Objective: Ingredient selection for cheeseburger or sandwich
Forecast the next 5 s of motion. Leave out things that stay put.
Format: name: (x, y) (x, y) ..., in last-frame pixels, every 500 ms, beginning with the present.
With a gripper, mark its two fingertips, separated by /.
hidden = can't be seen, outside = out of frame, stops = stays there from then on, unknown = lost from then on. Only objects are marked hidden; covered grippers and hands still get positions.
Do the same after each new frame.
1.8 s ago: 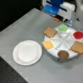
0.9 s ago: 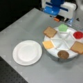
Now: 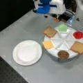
gripper: (47, 17)/(57, 19) (43, 18)/(52, 18) (41, 20)/(49, 18) (40, 22)/(47, 19) (41, 23)/(47, 21) (43, 25)/(48, 22) (43, 27)/(48, 25) (44, 31)/(48, 28) (45, 32)/(49, 29) (46, 33)/(49, 29) (46, 33)/(49, 29)

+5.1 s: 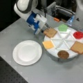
bread slice: (50, 32) (50, 32) (50, 32) (50, 32) (50, 32) (50, 32) (50, 31) (49, 29) (48, 25) (47, 24) (44, 26)
gripper: (46, 33)/(49, 29) (47, 33)/(50, 29) (47, 34)/(50, 30) (47, 33)/(50, 30) (48, 32)/(48, 31) (48, 31)/(48, 31) (48, 31)/(48, 31) (47, 29)/(47, 28) (46, 25)/(47, 24) (44, 22)/(44, 22) (42, 25)/(43, 24)

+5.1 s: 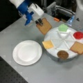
bread slice: (44, 26) (40, 30) (35, 35) (33, 38) (30, 40) (26, 42) (26, 45) (26, 47) (26, 47) (26, 48) (26, 49)
gripper: (41, 25)/(42, 25) (37, 29)/(38, 29) (33, 34)/(34, 34) (31, 37)/(31, 37) (27, 39)/(28, 39) (24, 41)/(25, 41) (24, 45)/(24, 45) (24, 45)/(24, 45) (24, 46)/(24, 46) (24, 47)/(24, 47) (24, 48)/(24, 48)

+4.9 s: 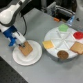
bread slice: (26, 49) (26, 51) (27, 53) (27, 54) stops
gripper: (24, 48)/(24, 48) (24, 48)/(24, 48) (23, 48)/(26, 48) (22, 48)/(26, 47) (19, 45)/(23, 46) (21, 43)/(27, 46) (33, 38)/(41, 41) (44, 34)/(52, 37) (55, 37)/(64, 42) (54, 37)/(64, 43) (56, 36)/(66, 42)

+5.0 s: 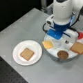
gripper: (56, 36)/(66, 42) (59, 37)/(69, 43) (58, 37)/(69, 42) (58, 35)/(68, 40) (57, 35)/(67, 39) (57, 36)/(67, 41) (57, 37)/(67, 42) (57, 38)/(67, 43) (57, 38)/(67, 43) (58, 39)/(68, 43) (58, 39)/(69, 42)

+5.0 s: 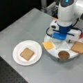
yellow cheese slice: (49, 46) (49, 47) (50, 47) (50, 48) (51, 49) (53, 50) (55, 52) stops
brown burger patty: (64, 55) (66, 55) (67, 55) (68, 55) (70, 54) (72, 53) (75, 52) stops
bread slice: (78, 48) (79, 46) (79, 45) (80, 44) (80, 43) (80, 41) (80, 39) stops
red tomato slice: (78, 35) (77, 34) (77, 33) hidden hidden hidden hidden hidden hidden hidden hidden
gripper: (58, 39)/(69, 42) (58, 39)/(69, 41) (58, 40)/(69, 41) (58, 40)/(69, 41) (58, 40)/(69, 40) (58, 40)/(69, 39) (57, 41)/(68, 39) stops

